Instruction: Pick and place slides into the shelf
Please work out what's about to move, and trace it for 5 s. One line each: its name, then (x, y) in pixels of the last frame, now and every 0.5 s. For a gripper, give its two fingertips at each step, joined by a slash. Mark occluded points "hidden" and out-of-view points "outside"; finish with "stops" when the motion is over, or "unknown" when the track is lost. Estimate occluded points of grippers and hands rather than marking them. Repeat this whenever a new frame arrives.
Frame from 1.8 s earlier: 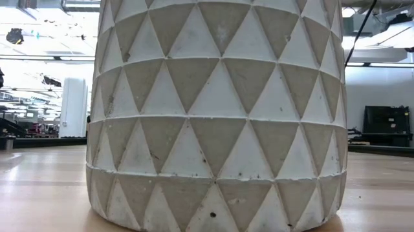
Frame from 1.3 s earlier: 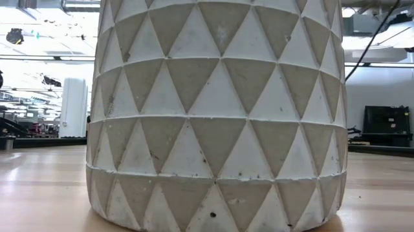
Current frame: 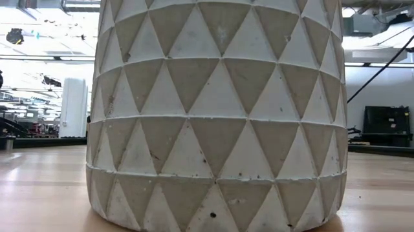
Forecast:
robot's right gripper: outside outside outside outside (283, 19)/(281, 23) (259, 24)/(259, 27) (269, 20)/(269, 23) (280, 36)/(279, 39) (278, 37)/(278, 39) stops

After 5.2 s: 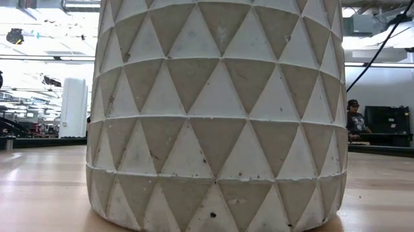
robot's right gripper: (279, 39)/(278, 40) (277, 31)/(276, 33) (269, 49)/(268, 51) (267, 54)/(266, 56) (261, 57)/(261, 58) (259, 57)/(258, 58) (256, 71)/(255, 72) (251, 73)/(250, 74) (250, 73)/(249, 74) stops

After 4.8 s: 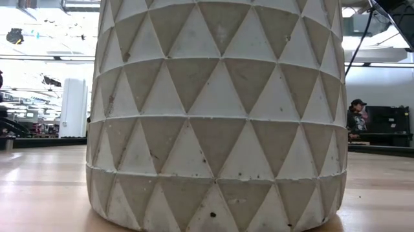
robot's left gripper: outside outside outside outside outside outside outside outside outside outside (126, 34)/(126, 34)
robot's right gripper: (247, 73)/(246, 73) (249, 69)/(249, 69) (245, 8)/(245, 8) outside outside (221, 36)/(221, 36) (205, 68)/(205, 68) (208, 80)/(208, 80) (211, 83)/(211, 83) (204, 52)/(204, 52) outside

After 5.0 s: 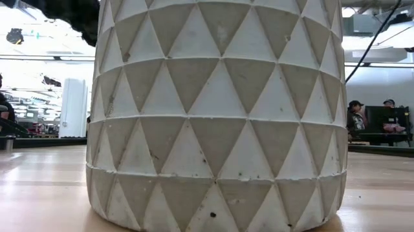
robot's left gripper: (126, 34)/(126, 34) (143, 61)/(143, 61) (141, 74)/(141, 74) (133, 80)/(133, 80) (133, 26)/(133, 26) outside outside outside outside (96, 5)/(96, 5) (102, 25)/(102, 25)
robot's right gripper: outside outside outside outside outside outside outside outside outside outside (332, 16)/(332, 16)

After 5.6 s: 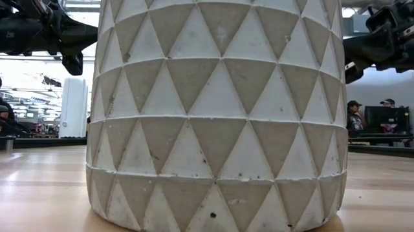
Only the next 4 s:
robot's left gripper: (104, 33)/(104, 33) (106, 51)/(106, 51) stops

